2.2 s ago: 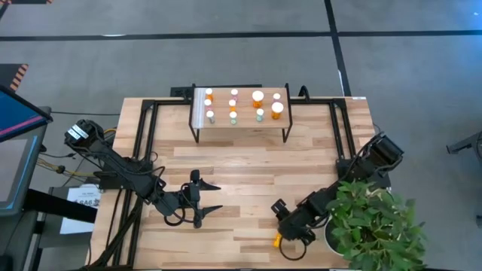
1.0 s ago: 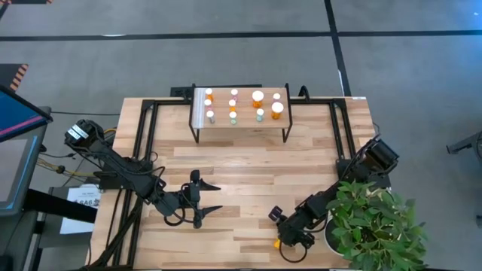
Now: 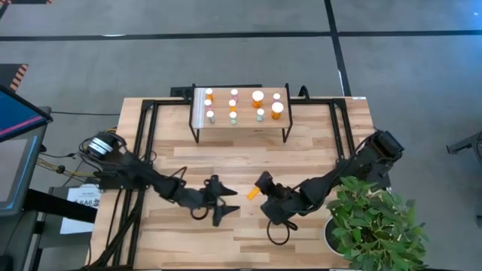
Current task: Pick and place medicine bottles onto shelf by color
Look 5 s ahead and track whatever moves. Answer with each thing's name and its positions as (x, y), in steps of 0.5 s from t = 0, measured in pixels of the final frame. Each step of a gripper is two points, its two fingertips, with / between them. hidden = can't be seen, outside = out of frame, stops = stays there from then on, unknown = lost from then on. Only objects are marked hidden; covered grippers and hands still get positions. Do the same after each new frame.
small orange medicine bottle: (255, 192) (255, 187) (255, 187) (253, 186) (251, 185) (251, 184) (250, 182) (247, 180) (243, 177) stops
robot's left gripper: (237, 194)/(239, 207) (245, 183)/(248, 194) (251, 180)/(255, 191) (252, 183)/(254, 191) (252, 184)/(254, 190) (252, 185)/(253, 188) (253, 183)/(254, 187) (249, 178)/(249, 183) stops
robot's right gripper: (260, 188)/(257, 184) (260, 182)/(257, 178) (260, 181)/(257, 178) (260, 181)/(256, 178) (256, 180)/(253, 176) (257, 180)/(252, 176) (266, 176)/(262, 166) (274, 184)/(271, 168) (268, 181)/(267, 165) (255, 183)/(253, 168) (242, 184)/(241, 170)

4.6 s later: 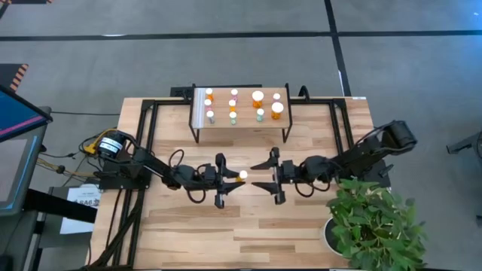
small orange medicine bottle: (242, 176) (242, 179) (242, 179) (242, 179) (244, 176) (259, 152) (271, 133) (278, 123) stops
robot's left gripper: (245, 176)/(245, 181) (246, 179)/(246, 184) (246, 180)/(246, 185) (246, 179)/(246, 185) (245, 174)/(246, 185) (239, 167)/(242, 181) (235, 167)/(238, 182) stops
robot's right gripper: (252, 183)/(251, 168) (240, 184)/(240, 169) (240, 183)/(239, 169) (240, 180)/(240, 174) (240, 179)/(240, 172) (253, 157)/(255, 149) (271, 125)/(275, 119) (274, 122)/(278, 117) stops

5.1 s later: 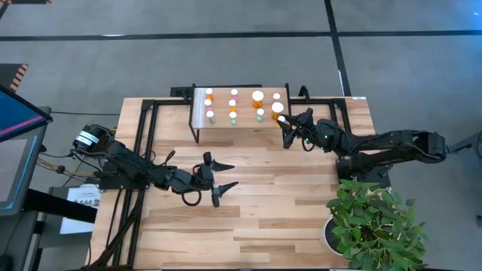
robot's left gripper: (235, 167)/(239, 181) (235, 167)/(239, 181) (235, 167)/(238, 181) (235, 167)/(238, 182) (235, 167)/(238, 181) (235, 167)/(238, 181) (235, 168)/(238, 182) (234, 168)/(238, 182) (234, 168)/(238, 182) (232, 166)/(236, 180) (218, 151)/(222, 166)
robot's right gripper: (276, 120)/(280, 115) (275, 117)/(279, 112) (270, 120)/(275, 115) (272, 118)/(276, 114) (272, 119)/(276, 114) (271, 120)/(276, 114) (271, 121)/(277, 113) (272, 121)/(278, 114) (279, 122)/(286, 114) (289, 125)/(294, 117) (294, 129)/(296, 120)

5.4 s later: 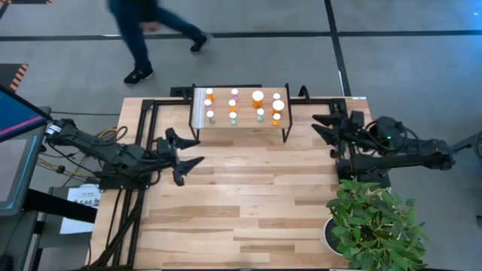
robot's left gripper: (202, 142)/(206, 157) (193, 142)/(196, 152) (185, 153)/(185, 153) (177, 153)/(177, 153) (185, 165)/(185, 165) stops
robot's right gripper: (310, 125)/(311, 116) (319, 137)/(319, 136) (311, 152)/(311, 152) (318, 154)/(318, 154) (305, 164)/(305, 164) (302, 159)/(302, 158) stops

